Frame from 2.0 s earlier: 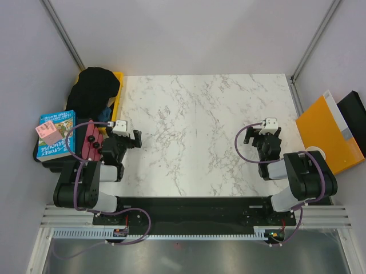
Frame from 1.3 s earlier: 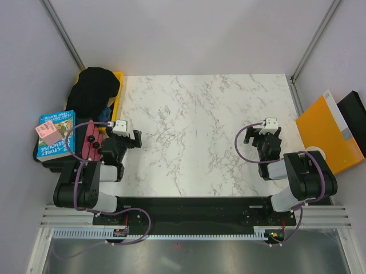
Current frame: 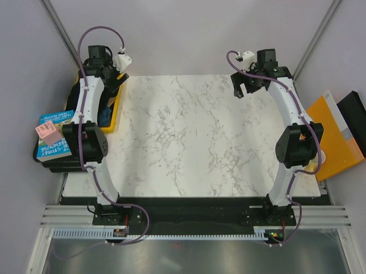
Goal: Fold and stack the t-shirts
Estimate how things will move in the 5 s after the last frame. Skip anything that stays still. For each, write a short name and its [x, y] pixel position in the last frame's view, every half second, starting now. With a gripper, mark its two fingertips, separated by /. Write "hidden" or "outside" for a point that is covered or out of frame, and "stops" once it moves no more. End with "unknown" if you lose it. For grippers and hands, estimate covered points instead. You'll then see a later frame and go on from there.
black t-shirt: [93, 94] [93, 94] [96, 87] [168, 81] [169, 97] [167, 111] [167, 111] [165, 111] [166, 110] [175, 98] [184, 76]
robot's left gripper: [102, 72]/[115, 86] [98, 94]/[98, 94] [100, 60]/[100, 60] [159, 41]/[159, 41] [168, 57]/[168, 57] [161, 73]/[171, 89] [103, 77]/[120, 85] [100, 84]/[118, 92] [104, 85]/[122, 93] [135, 89]/[148, 101] [160, 78]/[170, 91]
robot's right gripper: [235, 94]/[250, 86] [234, 95]/[249, 86] [231, 101]/[245, 92] [230, 94]/[245, 85] [230, 85]/[246, 75] [219, 95]/[232, 83] [183, 118]/[188, 102] [169, 115]/[174, 101] [175, 103]/[175, 103] [202, 47]/[202, 47] [202, 29]/[202, 29]

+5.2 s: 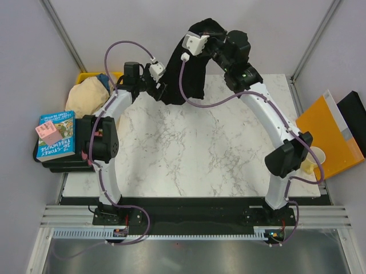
black t-shirt: [188, 66] [214, 84] [205, 69] [203, 86] [202, 103] [206, 111] [208, 114] stops
robot's left gripper: [158, 80]/[168, 93] [176, 90]/[176, 90] [154, 56]/[154, 56] [156, 72]/[156, 72] [181, 90]/[181, 90] [191, 96]/[191, 96] [200, 97]/[200, 97] [204, 88]/[204, 88] [205, 86]/[205, 86] [203, 86]/[203, 86] [203, 84]/[203, 84]
robot's right gripper: [204, 26]/[204, 26] [222, 50]/[222, 50] [238, 50]/[238, 50] [242, 61]/[242, 61] [245, 80]/[250, 70] [245, 92]/[257, 77] [233, 93]/[245, 80] [202, 102]/[210, 88] [195, 102]/[205, 91] [196, 98]/[208, 86] [203, 90]/[203, 90]

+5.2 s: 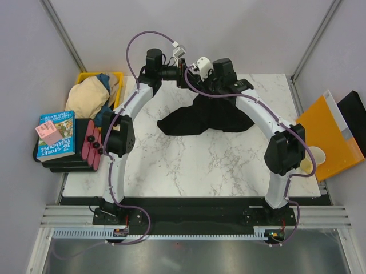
black t-shirt: [209, 113] [213, 112] [219, 111] [218, 104] [200, 76] [188, 57] [195, 92] [195, 104] [172, 69] [181, 94] [182, 100]
robot's left gripper: [201, 82]/[202, 85] [176, 82]/[180, 93] [173, 124]/[168, 139] [170, 123]/[170, 123] [155, 55]/[155, 55] [142, 23]/[142, 23] [132, 48]/[132, 48] [144, 54]/[144, 54] [93, 8]/[93, 8] [130, 106]/[130, 106] [134, 101]/[134, 101]
robot's right gripper: [204, 89]/[204, 89] [216, 91]/[216, 91] [222, 85]/[222, 85] [222, 84]/[222, 84] [240, 60]/[240, 60] [245, 36]/[245, 36] [261, 48]/[261, 48] [238, 56]/[238, 56] [274, 19]/[277, 14] [244, 109]/[244, 103] [219, 131]/[218, 121]

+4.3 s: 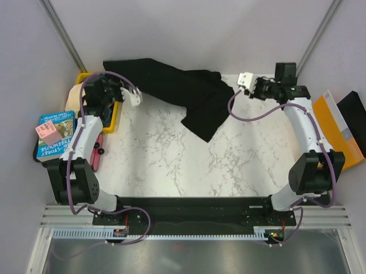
black t-shirt: [180, 91] [182, 100] [182, 100] [182, 100] [182, 100] [182, 100] [181, 96] [196, 77] [210, 64] [210, 79] [206, 85]
robot's left gripper: [120, 80]/[120, 80] [131, 101]/[131, 101] [135, 101]/[135, 101] [134, 99]/[134, 99] [134, 95]/[134, 95] [135, 95]/[135, 95] [134, 93]/[134, 93] [137, 74]/[137, 74] [136, 24]/[136, 24] [124, 48]/[124, 48] [131, 44]/[131, 44]
robot's right gripper: [247, 90]/[248, 86] [231, 121]/[231, 110] [217, 142]/[215, 133] [217, 152]/[214, 144] [215, 152]/[211, 145] [210, 146]/[210, 146] [222, 123]/[222, 123] [274, 46]/[274, 46] [314, 7]/[314, 7] [348, 8]/[348, 8] [325, 3]/[325, 3]

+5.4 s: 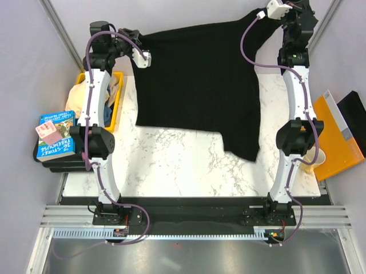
black t-shirt: [202, 79] [213, 42] [197, 101] [193, 128] stops
robot's left gripper: [138, 32]/[138, 32] [128, 30]/[128, 30] [138, 127]/[138, 127] [134, 148]/[134, 148] [132, 150]/[132, 152] [127, 148]/[127, 148] [125, 148]/[125, 148] [123, 151]/[123, 151] [122, 152]/[122, 152] stops
robot's right gripper: outside outside [276, 118]/[276, 118] [273, 150]/[273, 150] [262, 128]/[262, 128] [251, 117]/[251, 117] [243, 108]/[243, 108] [238, 102]/[238, 102] [232, 100]/[232, 100] [229, 98]/[229, 98] [227, 97]/[227, 97]

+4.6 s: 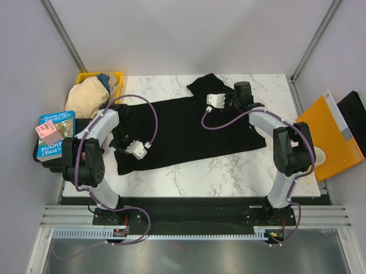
robot's left gripper: [121, 154]/[121, 154] [123, 153]/[121, 155] [128, 129]/[124, 134] [130, 160]/[125, 165] [127, 173]/[122, 177] [124, 173]/[120, 176] [127, 166]/[123, 169] [134, 146]/[131, 149] [135, 147]/[135, 148] [135, 155]/[135, 155] [134, 155]/[134, 155]
robot's right gripper: [229, 97]/[229, 97] [227, 102]/[228, 93] [240, 106]/[243, 94] [250, 132]/[248, 122] [246, 143]/[245, 139] [248, 143]/[247, 139] [251, 143]/[250, 138] [244, 115]/[244, 107] [227, 109]/[228, 107] [227, 110]/[227, 109] [230, 108]/[230, 108]

